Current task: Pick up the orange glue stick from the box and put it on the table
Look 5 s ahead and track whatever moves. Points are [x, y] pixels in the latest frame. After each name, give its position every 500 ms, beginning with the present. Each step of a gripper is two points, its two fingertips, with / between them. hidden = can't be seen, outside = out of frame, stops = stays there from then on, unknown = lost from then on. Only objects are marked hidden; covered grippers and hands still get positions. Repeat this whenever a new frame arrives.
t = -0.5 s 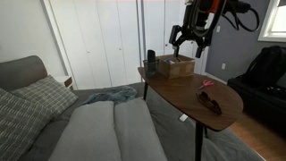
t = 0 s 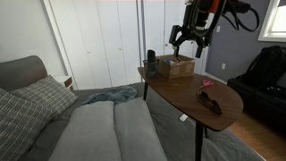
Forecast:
gripper: [197, 57]/[177, 57] [200, 56]/[180, 55] [197, 47]/[180, 44] [199, 42]/[184, 41] [201, 41]/[185, 40] [191, 49]/[177, 48] [186, 53]/[173, 51] [184, 56]/[172, 54] [176, 62]/[167, 61] [172, 64]/[164, 63] [171, 64]/[167, 64]

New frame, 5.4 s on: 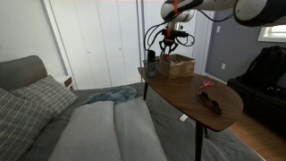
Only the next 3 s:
orange glue stick: [165, 60] [167, 51] [180, 50] [173, 61] [174, 73] [176, 79] [179, 83]
gripper: [168, 56]/[164, 55] [170, 44]/[166, 44] [187, 45]/[182, 45] [180, 54]/[175, 55] [175, 75]/[170, 76] [178, 75]/[173, 75] [180, 74]/[172, 75]

